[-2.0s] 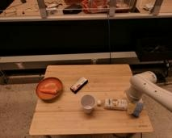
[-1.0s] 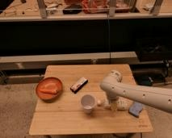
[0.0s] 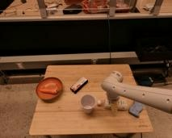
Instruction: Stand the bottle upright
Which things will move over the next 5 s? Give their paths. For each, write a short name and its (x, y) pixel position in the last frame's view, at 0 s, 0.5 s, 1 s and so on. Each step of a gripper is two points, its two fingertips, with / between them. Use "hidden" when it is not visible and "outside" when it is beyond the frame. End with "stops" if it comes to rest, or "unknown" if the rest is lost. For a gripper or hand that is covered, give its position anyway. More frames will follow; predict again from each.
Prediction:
clear plastic bottle with white cap: (113, 104) (113, 104) (114, 104) (113, 103) (113, 103) (113, 103) (123, 97) (126, 91) (129, 85) (129, 83) (127, 84)
robot's right gripper: (114, 112)/(110, 95) (114, 112)/(110, 97) (112, 110)/(110, 98) (111, 110)/(108, 97) (110, 107)/(108, 100) (109, 103)/(109, 102) (119, 98)/(119, 97) (132, 87)/(132, 86) (129, 82)/(129, 81) (123, 83)/(123, 81) (117, 84)/(117, 83)

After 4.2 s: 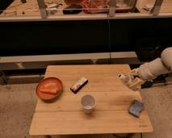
clear plastic bottle with white cap: (130, 82) (128, 83) (127, 84) (125, 85) (123, 87) (121, 88) (119, 89) (117, 90) (116, 91) (115, 91) (115, 92)
robot's right gripper: (128, 82)/(127, 81) (120, 83)/(120, 82) (117, 84)/(117, 83) (118, 85)/(117, 84) (117, 86)/(117, 85) (117, 87)/(116, 86) (117, 88)/(116, 87) (116, 90)/(115, 87) (117, 91)/(116, 88) (116, 91)/(115, 88) (116, 93)/(115, 88)

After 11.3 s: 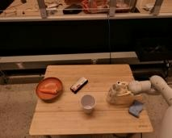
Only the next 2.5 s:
robot's right gripper: (115, 91)/(115, 90) (114, 91)/(114, 90) (113, 91)/(113, 90) (113, 95)/(111, 86) (114, 99)/(110, 82) (114, 100)/(110, 83)

